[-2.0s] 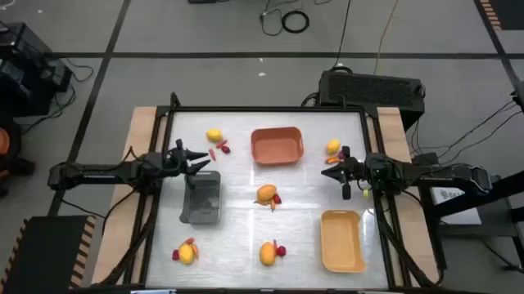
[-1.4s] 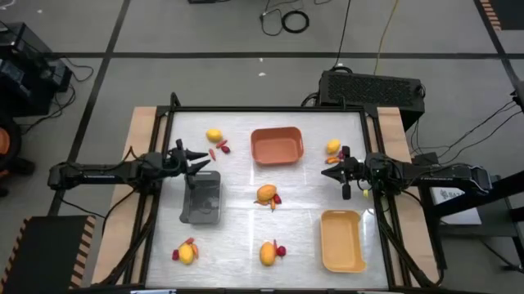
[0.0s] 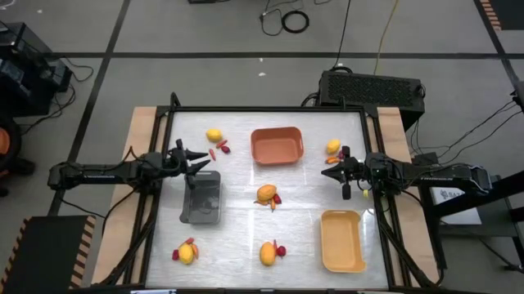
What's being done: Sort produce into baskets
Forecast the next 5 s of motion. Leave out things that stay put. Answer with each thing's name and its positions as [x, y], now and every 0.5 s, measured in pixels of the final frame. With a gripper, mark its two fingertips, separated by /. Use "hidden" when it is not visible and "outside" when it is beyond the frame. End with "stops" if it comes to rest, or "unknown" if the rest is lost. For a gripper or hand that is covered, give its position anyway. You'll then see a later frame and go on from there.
robot's left gripper: [209, 155]/[211, 161] [209, 155]/[211, 161] [208, 152]/[210, 158] [207, 150]/[209, 156] [208, 153]/[210, 158] [200, 123]/[204, 129] [211, 118]/[216, 130] [215, 127]/[215, 139] stops

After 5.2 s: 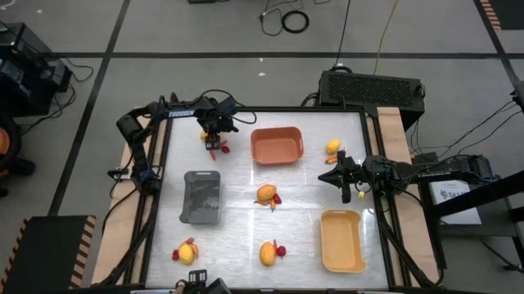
yellow lemon: [208, 136] [239, 131] [266, 136] [265, 141] [265, 145] [264, 148] [264, 148] [264, 148] [264, 148] hidden [264, 148]
orange mango: [266, 193] [266, 193] [266, 193] [266, 193] [266, 193] [266, 193] [266, 193] [266, 193] [267, 193] [274, 179] [280, 151]
robot's left gripper: [214, 130]/[214, 140] [247, 129]/[248, 138] [272, 131]/[272, 142] [271, 129]/[272, 144] [273, 149]/[273, 165] [267, 175]/[272, 189] [266, 180]/[272, 193] [264, 184]/[270, 196] [265, 186]/[269, 199] [275, 175]/[279, 190] [277, 137]/[284, 150]

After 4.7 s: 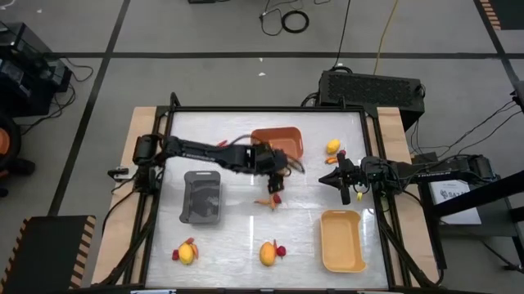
orange mango: [278, 169] [281, 140] [285, 141] [288, 142] stops
robot's left gripper: [280, 157]/[285, 172] [280, 134]/[287, 147] [279, 133]/[287, 148] [268, 140]/[274, 156] [235, 182]/[245, 197] [210, 224]/[226, 234] [184, 256]/[204, 260] [178, 255]/[198, 260] [177, 253]/[196, 258] stops

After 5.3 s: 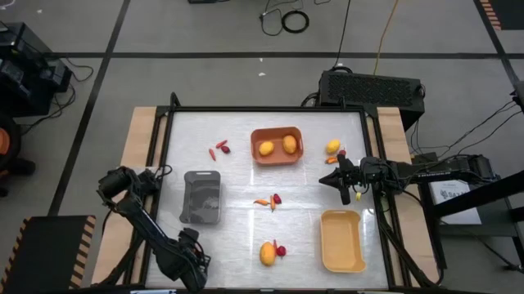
yellow lemon: hidden [202, 243] [246, 192] [282, 146] [281, 146] [279, 151] [279, 155] stops
robot's left gripper: [178, 252]/[191, 257] [201, 241]/[212, 247] [250, 183]/[260, 193] [281, 144]/[288, 152] [280, 139]/[287, 147] [277, 141]/[285, 152] [282, 140]/[288, 153] [270, 137]/[277, 151] [272, 136]/[276, 151] [272, 145]/[274, 161] [270, 148]/[271, 164]
robot's right gripper: [318, 181]/[318, 181] [318, 181]/[318, 181] [318, 179]/[318, 179] [318, 181]/[318, 181] [318, 174]/[318, 174] [318, 174]/[318, 174] [322, 157]/[322, 157] [332, 137]/[335, 135] [326, 136]/[333, 131] [325, 142]/[340, 135] [325, 143]/[341, 139]

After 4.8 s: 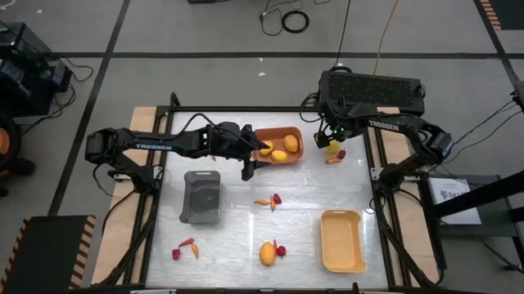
yellow lemon: [333, 146] [333, 146] [332, 149] [332, 149] [314, 144] [296, 139] [280, 136] [278, 140] stops
robot's left gripper: [270, 148]/[271, 164] [269, 151]/[268, 167] [267, 153]/[267, 169] [267, 153]/[267, 169] [266, 154]/[266, 169] [255, 157]/[254, 172] [245, 162]/[245, 178] [247, 161]/[247, 177] [247, 171]/[247, 187] [260, 199]/[259, 216] [265, 216]/[263, 234]
robot's right gripper: [325, 143]/[340, 138] [325, 145]/[342, 142] [321, 147]/[338, 145] [323, 147]/[335, 145] [320, 144]/[329, 142] [297, 133]/[305, 129] [271, 136]/[278, 130] [271, 139]/[279, 129] [272, 153]/[279, 142] [280, 200]/[283, 187] [283, 240]/[286, 225]

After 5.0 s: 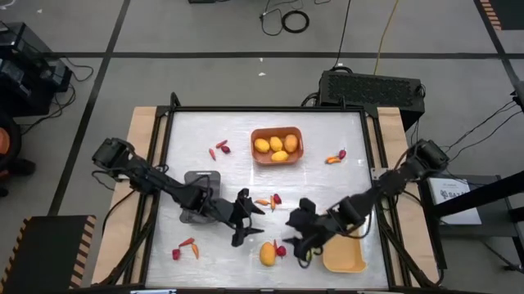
orange mango: [268, 254] [268, 254] hidden hidden hidden [267, 252] [267, 252] [264, 245] [267, 191] [268, 140] [269, 135]
robot's left gripper: [265, 216]/[263, 234] [272, 245]/[266, 263] [277, 255]/[265, 269] [276, 252]/[262, 264] [273, 251]/[260, 262] [270, 247]/[258, 259] [269, 246]/[257, 258] [267, 241]/[257, 251] [276, 178]/[271, 191] [264, 132]/[267, 143] [270, 135]/[273, 149]
robot's right gripper: [283, 240]/[286, 225] [290, 253]/[293, 237] [292, 256]/[294, 239] [292, 254]/[294, 238] [289, 251]/[292, 235] [289, 250]/[291, 234] [289, 250]/[291, 234] [289, 250]/[292, 234] [289, 248]/[292, 231] [296, 234]/[300, 218] [297, 233]/[300, 217]

